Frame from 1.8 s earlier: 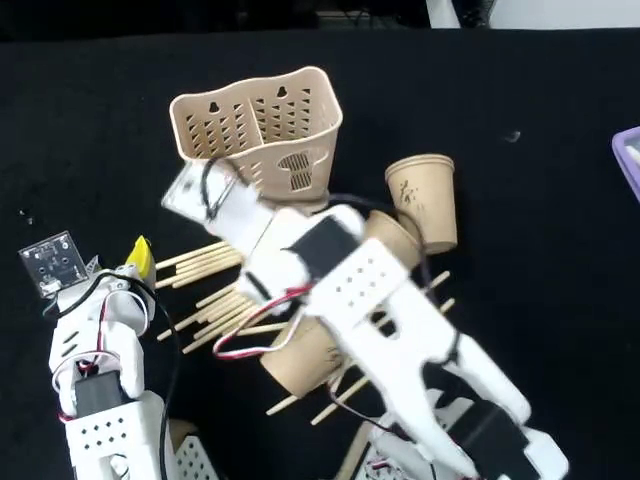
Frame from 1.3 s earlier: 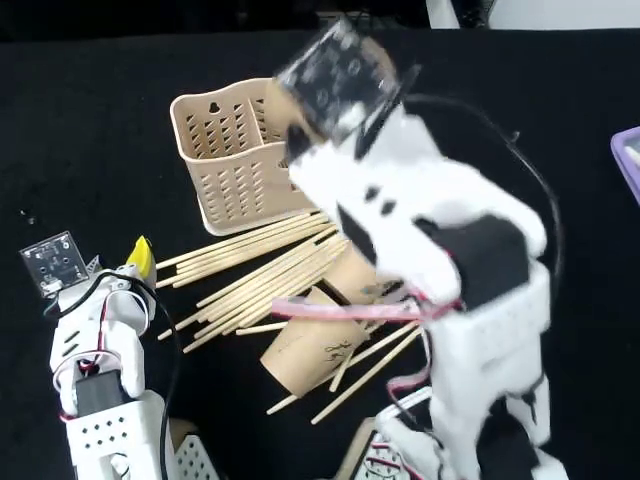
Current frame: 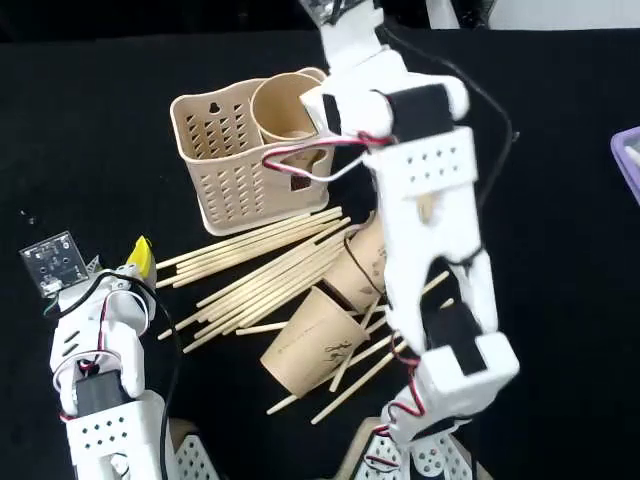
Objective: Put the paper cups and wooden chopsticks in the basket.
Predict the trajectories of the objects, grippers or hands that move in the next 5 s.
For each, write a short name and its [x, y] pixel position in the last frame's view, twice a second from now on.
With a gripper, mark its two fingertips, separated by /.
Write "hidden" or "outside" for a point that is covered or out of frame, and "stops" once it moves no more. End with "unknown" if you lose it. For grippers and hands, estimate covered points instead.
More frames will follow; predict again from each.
beige plastic basket: [256, 151] [256, 151] [249, 158] [242, 161] [242, 156] stops
right gripper: [324, 124]/[354, 114] [326, 139]/[357, 130] [322, 138]/[353, 133] [315, 140]/[346, 135] [316, 140]/[348, 133] [371, 170]/[406, 162] [409, 173]/[443, 172] [429, 174]/[460, 179] [436, 175]/[464, 181] stops

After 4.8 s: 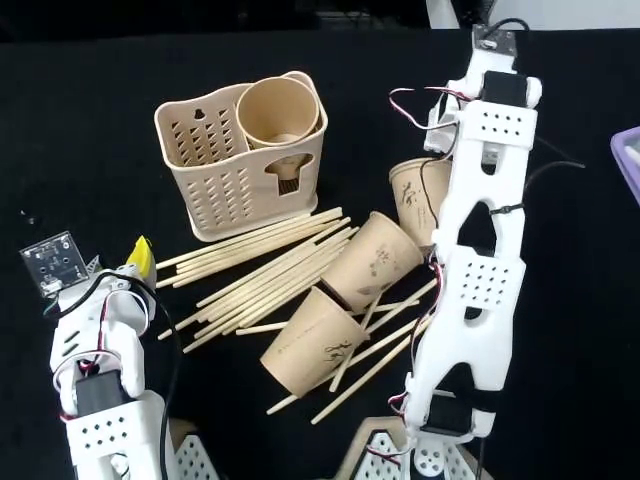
brown paper cup: [426, 206] [429, 217] [431, 229] [435, 234] [439, 238] [408, 204] [369, 161] [329, 118] [271, 73] [275, 96] [278, 117]
brown paper cup: [371, 260] [371, 263] [370, 265] [370, 266] [369, 266] [360, 267] [349, 269] [338, 271] stops
brown paper cup: [312, 342] [312, 342] [312, 342] [309, 339] [305, 336] [298, 337] [291, 339] [284, 342] stops
right gripper: [445, 176]/[466, 181] [430, 184]/[455, 186] [414, 192]/[443, 192] [419, 200]/[439, 200] [428, 208]/[437, 209] [415, 179]/[422, 180] [397, 141]/[404, 141] [378, 103]/[386, 102] [310, 54]/[318, 53] [314, 73]/[331, 71] [345, 134]/[380, 128]

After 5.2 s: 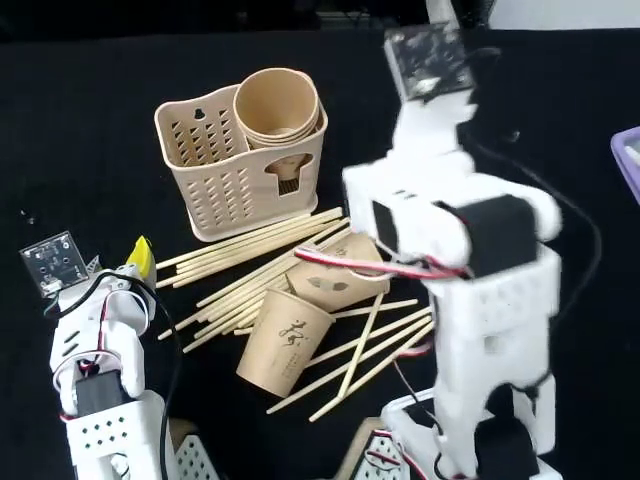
brown paper cup: [338, 271] [338, 273] [326, 279] [364, 264] [372, 261] [368, 262] [357, 264] [351, 246] [374, 246] [365, 248] [352, 263]
brown paper cup: [284, 342] [284, 342] [269, 336] [257, 346] stops
bunch of wooden chopsticks: [260, 273] [260, 273] [262, 271] [262, 271] [262, 271] [262, 271] [262, 271] [260, 262] [263, 259] stops
right gripper: [354, 184]/[388, 176] [358, 266]/[388, 255] [357, 283]/[384, 268] [365, 286]/[392, 266] [382, 266]/[411, 250] [390, 253]/[416, 237] [381, 262]/[400, 243] [374, 261]/[384, 251] [394, 262]/[401, 254] [376, 258]/[384, 253] [359, 263]/[367, 258]

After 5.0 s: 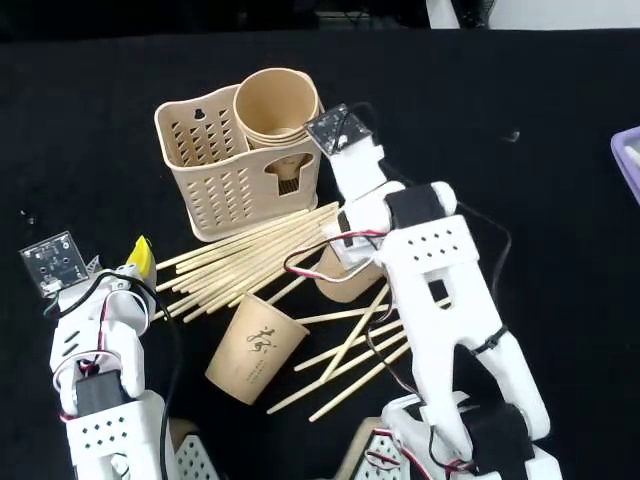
brown paper cup: [352, 263] [368, 250] [335, 161] [303, 72] [284, 98] [276, 108] stops
right gripper: [359, 263]/[367, 258] [365, 246]/[373, 241] [317, 176]/[325, 171] [269, 106]/[277, 101] [280, 115]/[299, 103] [274, 207]/[297, 189] [268, 317]/[285, 296] [269, 328]/[283, 306] [269, 335]/[282, 312] [270, 336]/[282, 315] [272, 336]/[280, 321]

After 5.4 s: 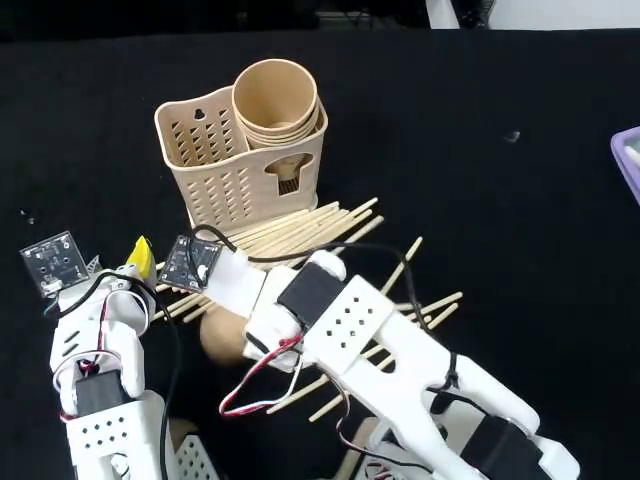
brown paper cup: [241, 324] [284, 277] [280, 241] [276, 206] [272, 170] [273, 145] [275, 120] [276, 101] stops
right gripper: [270, 330]/[275, 323] [290, 293]/[296, 287] [281, 263]/[287, 257] [272, 232]/[279, 227] [263, 202]/[270, 197] [261, 172]/[268, 167] [259, 143]/[266, 137] [259, 123]/[266, 117] [259, 133]/[268, 126] [253, 111]/[270, 101] [263, 139]/[283, 122]

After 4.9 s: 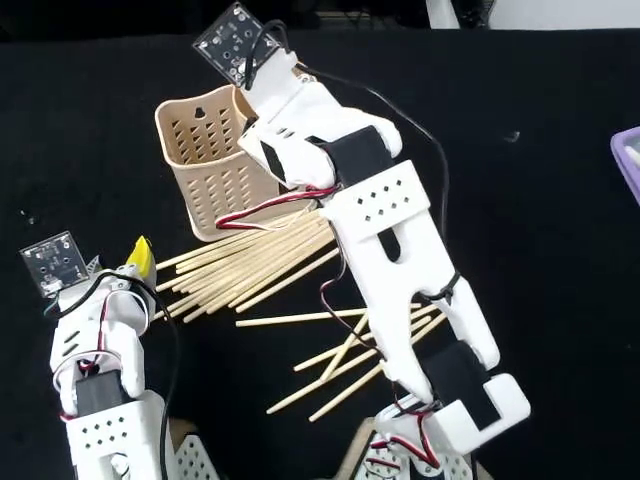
wooden chopstick: [350, 365] [350, 365] [350, 365] [350, 365] [350, 365] [345, 344] [330, 329] [268, 287] [233, 200] [216, 92] [198, 38]
wooden chopstick: [378, 332] [378, 332] [378, 332] [379, 333] [380, 336] [375, 340] [363, 325] [305, 290] [273, 217] [248, 125] [205, 58]
wooden chopstick: [384, 363] [384, 363] [384, 363] [386, 365] [389, 368] [394, 380] stops
wooden chopstick: [372, 311] [372, 311] [372, 311] [372, 310] [371, 307] [371, 305] [342, 274] stops
right gripper: [251, 121]/[272, 106] [309, 210]/[327, 187] [367, 298]/[383, 269] [382, 350]/[390, 314] [382, 364]/[385, 322] [381, 348]/[382, 335] [372, 333]/[373, 322] [318, 303]/[321, 292] [286, 241]/[295, 229] [247, 146]/[264, 137] [193, 63]/[211, 55]

